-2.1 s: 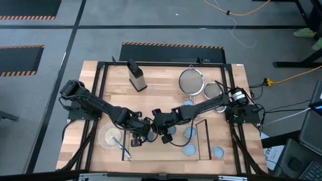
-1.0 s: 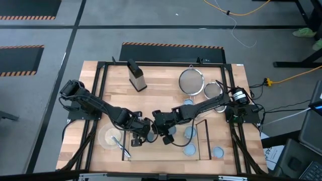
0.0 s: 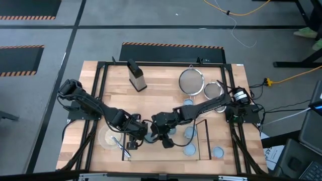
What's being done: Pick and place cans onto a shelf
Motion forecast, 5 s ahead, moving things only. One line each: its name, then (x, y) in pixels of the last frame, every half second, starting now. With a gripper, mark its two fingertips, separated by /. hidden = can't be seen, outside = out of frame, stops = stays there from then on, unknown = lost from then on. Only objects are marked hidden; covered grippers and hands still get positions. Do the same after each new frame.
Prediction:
can with silver lid: (149, 137) (149, 137) (148, 137) (149, 137) (149, 137) (154, 141) (162, 147) (171, 153) (171, 151) (171, 148) (171, 147)
robot's right gripper: (153, 141)/(152, 137) (151, 149)/(149, 145) (150, 146)/(149, 142) (151, 146)/(150, 142) (150, 145)/(150, 144) (156, 150)/(156, 150) (172, 162)/(172, 162) (174, 160)/(173, 160) (174, 157)/(174, 157) (174, 154)/(173, 154) (174, 154)/(173, 153)

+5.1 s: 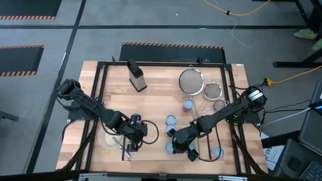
robot's left gripper: (143, 136)/(143, 137) (143, 136)/(143, 137) (143, 136)/(143, 137) (143, 136)/(143, 137) (143, 136)/(143, 137) (145, 136)/(144, 138) (152, 123)/(152, 126) (157, 105)/(157, 109) (157, 97)/(158, 101) stops
robot's right gripper: (174, 154)/(174, 153) (174, 152)/(174, 152) (175, 151)/(175, 151) (176, 152)/(175, 151) (176, 152)/(174, 150) (175, 153)/(173, 151) (183, 139)/(181, 137) (186, 109)/(185, 106) (189, 99)/(190, 96) (190, 98)/(191, 96) (190, 101)/(190, 99)

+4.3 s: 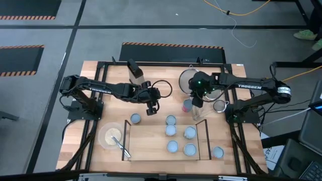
can with pink label: (187, 106) (186, 104) (184, 102) (180, 100) (170, 97) (170, 102) stops
robot's left gripper: (157, 96)/(158, 100) (157, 96)/(158, 100) (157, 96)/(158, 100) (157, 96)/(158, 100) (157, 97)/(158, 100) (158, 102)/(158, 106) (157, 102)/(157, 106) (157, 102)/(157, 106) (166, 102)/(166, 106) (172, 102)/(170, 106) (169, 104)/(168, 107)
robot's right gripper: (191, 96)/(191, 94) (190, 100)/(190, 98) (189, 101)/(189, 100) (181, 94)/(181, 94) (169, 92)/(169, 92) (168, 99)/(168, 98) (168, 99)/(167, 97) (174, 98)/(172, 95) (190, 99)/(189, 96) stops

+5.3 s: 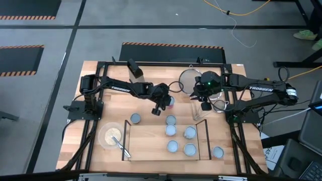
can with pink label: (170, 103) (163, 98) hidden (140, 122) (140, 129) stops
robot's left gripper: (169, 104)/(168, 105) (167, 101)/(167, 101) (158, 110)/(158, 110) (143, 124)/(143, 124) (143, 130)/(143, 130) (142, 133)/(142, 133) (142, 132)/(142, 134) (142, 133)/(143, 135) (143, 131)/(144, 133) (141, 107)/(142, 109) (132, 97)/(134, 100)

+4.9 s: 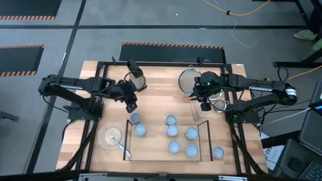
can with orange label: (136, 119) (136, 119) (136, 119) (136, 119) (136, 119) (135, 119) (140, 110) (150, 104) (154, 116) (158, 128) (164, 144)
robot's left gripper: (136, 96)/(138, 100) (129, 103)/(131, 107) (130, 109)/(132, 112) (131, 112)/(133, 115) (132, 113)/(133, 116) (133, 113)/(133, 113) (140, 105)/(140, 105) (149, 95)/(149, 95) (154, 100)/(154, 100) (157, 121)/(157, 121) (164, 139)/(164, 139)

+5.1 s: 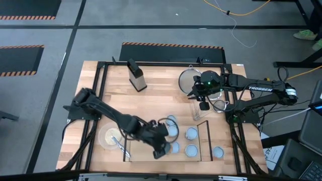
can with orange label: (166, 147) (159, 152) hidden hidden hidden hidden (158, 150) stops
robot's left gripper: (165, 141)/(165, 141) (159, 148)/(159, 148) (156, 145)/(156, 145) (156, 145)/(157, 146) (157, 143)/(158, 145) (157, 144)/(159, 146) (162, 133)/(163, 136) (167, 114)/(167, 117) (170, 104)/(171, 108) (173, 108)/(173, 112) (173, 110)/(173, 114)

